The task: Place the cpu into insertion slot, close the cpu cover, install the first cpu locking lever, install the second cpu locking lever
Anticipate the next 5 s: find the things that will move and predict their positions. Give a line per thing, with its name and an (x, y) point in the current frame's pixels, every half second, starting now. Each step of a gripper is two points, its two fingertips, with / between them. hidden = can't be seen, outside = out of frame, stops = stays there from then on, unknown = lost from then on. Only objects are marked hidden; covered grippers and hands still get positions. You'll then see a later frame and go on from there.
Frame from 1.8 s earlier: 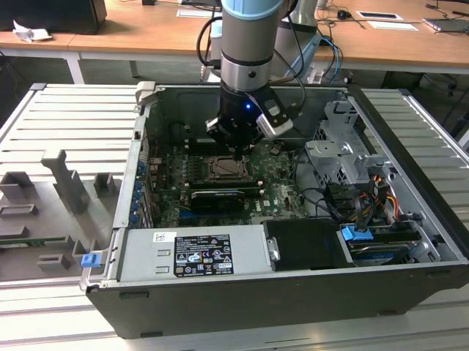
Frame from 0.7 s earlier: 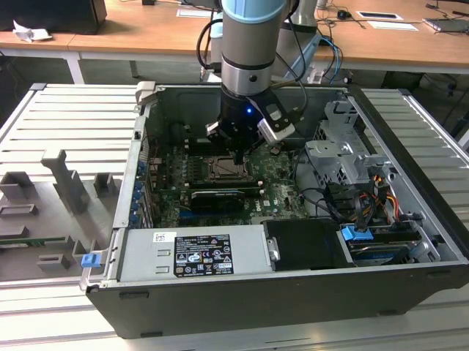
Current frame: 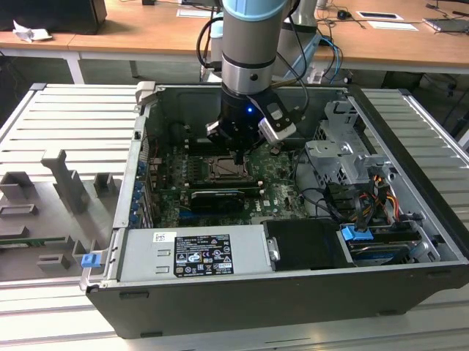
gripper: (239, 165)/(238, 165) (239, 166)/(239, 166) (239, 168)/(239, 168) (236, 170)/(236, 170) (233, 173)/(232, 173) (225, 173)/(225, 173) (221, 175)/(220, 175) (216, 179)/(216, 179) (214, 180)/(214, 180) (211, 180)/(211, 180) (211, 182)/(210, 182)

